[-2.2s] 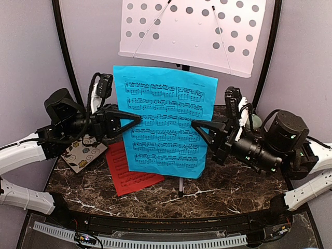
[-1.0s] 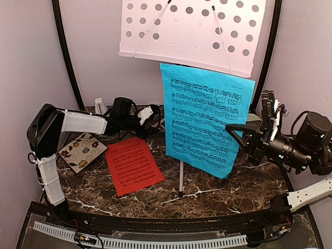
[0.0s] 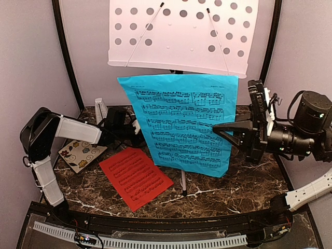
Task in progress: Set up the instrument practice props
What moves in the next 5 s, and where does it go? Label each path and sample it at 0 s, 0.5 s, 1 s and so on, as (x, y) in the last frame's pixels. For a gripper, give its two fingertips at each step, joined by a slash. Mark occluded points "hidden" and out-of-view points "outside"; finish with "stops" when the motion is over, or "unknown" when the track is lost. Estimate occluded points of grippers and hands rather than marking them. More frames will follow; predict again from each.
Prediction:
blue sheet music: (184, 125) (187, 94) (193, 65) (175, 57) (172, 50) (186, 35) (198, 25) (199, 26) (199, 26) stops
robot's left gripper: (150, 131)/(152, 136) (132, 110)/(141, 118) (117, 118)/(127, 120) (114, 125)/(125, 128) (102, 109)/(113, 110) (80, 63)/(91, 64) (94, 38)/(103, 45) (130, 46)/(139, 57) (134, 29)/(144, 37) (146, 28)/(155, 34) (151, 25)/(154, 26)
robot's right gripper: (214, 126)/(214, 126) (216, 98)/(216, 98) (232, 52)/(232, 51) (198, 50)/(199, 49) (201, 38)/(201, 38) (217, 18)/(217, 18) (220, 11)/(221, 11) (222, 12)/(223, 13) (228, 11)/(228, 11) (229, 13)/(229, 13) (230, 14)/(230, 14)

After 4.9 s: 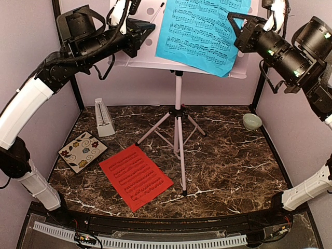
blue sheet music: (201, 29) (199, 25) (183, 24) (169, 22) (155, 21) (149, 23) (149, 23) (144, 26) (142, 29) (143, 29) (144, 27)
robot's left gripper: (151, 25)/(154, 27) (151, 25)/(152, 26) (152, 26)/(153, 27) (153, 26)/(153, 27) (152, 26)/(153, 27) (152, 27)/(152, 28) (152, 27)/(153, 28) (151, 28)/(152, 29) (145, 22)/(155, 31) (134, 24)/(145, 35) (125, 26)/(138, 36)
robot's right gripper: (230, 14)/(230, 14) (230, 11)/(231, 11) (208, 11)/(209, 11) (188, 7)/(189, 7) (181, 6)/(181, 6) (178, 8)/(179, 8) (178, 5)/(178, 5) (171, 10)/(172, 10) (169, 13)/(169, 13) (171, 7)/(172, 7) (168, 6)/(177, 1)

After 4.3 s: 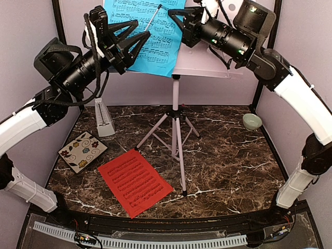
blue sheet music: (142, 29) (144, 28) (146, 26) stops
robot's left gripper: (137, 22)/(148, 33) (128, 26)/(141, 36) (117, 32)/(133, 42) (99, 47)/(114, 54) (91, 76)/(106, 78) (96, 115)/(109, 113) (104, 150)/(116, 146) (95, 168)/(106, 159) (91, 170)/(100, 160) (94, 170)/(102, 161) (103, 168)/(108, 160)
robot's right gripper: (170, 12)/(170, 11) (170, 5)/(175, 3) (167, 7)/outside (181, 4)/outside (187, 29)/(207, 13) (181, 101)/(192, 78) (179, 137)/(188, 114) (163, 174)/(174, 156) (149, 188)/(159, 174) (146, 186)/(155, 177) (145, 188)/(153, 179)

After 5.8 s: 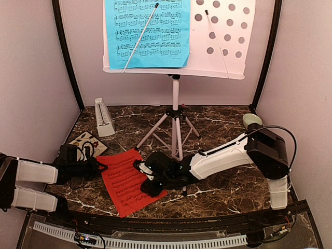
red sheet music: (130, 182) (124, 174) (120, 168) (121, 163) (124, 162) (131, 167) (140, 164) (151, 147) (152, 148) (151, 146) (149, 143)
robot's left gripper: (106, 168)/(107, 167) (100, 153)/(100, 153) (107, 146)/(107, 146) (102, 147)/(102, 147) (102, 149)/(102, 149) (107, 158)/(107, 158) (113, 150)/(113, 150) (119, 138)/(117, 146) (125, 140)/(125, 149) (123, 142)/(123, 144) (124, 138)/(124, 139)
robot's right gripper: (142, 190)/(150, 181) (135, 172)/(147, 158) (155, 160)/(168, 144) (174, 159)/(184, 141) (170, 164)/(178, 145) (163, 163)/(169, 145) (168, 152)/(168, 150) (178, 139)/(178, 139) (177, 136)/(178, 135) (178, 138)/(178, 138) (174, 134)/(174, 133)

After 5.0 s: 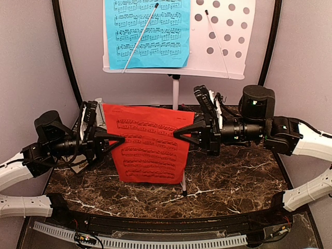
red sheet music: (149, 143) (144, 133) (149, 104) (159, 55) (162, 33) (162, 30) (164, 25) (172, 22) (186, 23) (202, 29) (208, 31)
robot's left gripper: (124, 138)/(124, 139) (119, 122)/(119, 122) (116, 85)/(116, 85) (132, 14)/(132, 14) (126, 10)/(126, 10) (132, 8)/(133, 8) (131, 2)/(131, 2) (129, 0)/(129, 0) (160, 1)/(160, 1) (176, 3)/(176, 3) (180, 4)/(183, 6)
robot's right gripper: (174, 134)/(174, 133) (179, 129)/(180, 123) (190, 122)/(197, 104) (208, 89)/(220, 78) (226, 45)/(240, 44) (211, 37)/(224, 35) (212, 31)/(214, 31) (213, 31)/(214, 31) (211, 31)/(212, 31) (208, 31)/(209, 31) (200, 36)/(209, 32)

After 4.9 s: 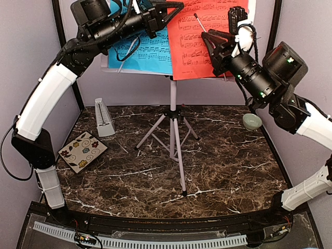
red sheet music: (209, 31) (208, 31) (209, 30) (211, 24) (213, 23) (214, 22) (213, 22) stops
robot's left gripper: (181, 4)/(182, 6) (180, 7)/(187, 13) (174, 15)/(182, 19) (181, 2)/(181, 3) (186, 5)/(187, 6) (182, 3)/(188, 7) outside/(179, 1) outside/(180, 4) outside/(180, 3) (171, 0)/(183, 8) (122, 10)/(137, 17)
robot's right gripper: (202, 34)/(208, 32) (230, 27)/(241, 25) (235, 40)/(246, 38) (241, 42)/(252, 40) (243, 42)/(255, 41) (252, 39)/(267, 39) (243, 41)/(252, 41) (249, 40)/(250, 40) (248, 45)/(248, 45) (248, 49)/(252, 48) (246, 54)/(255, 51)

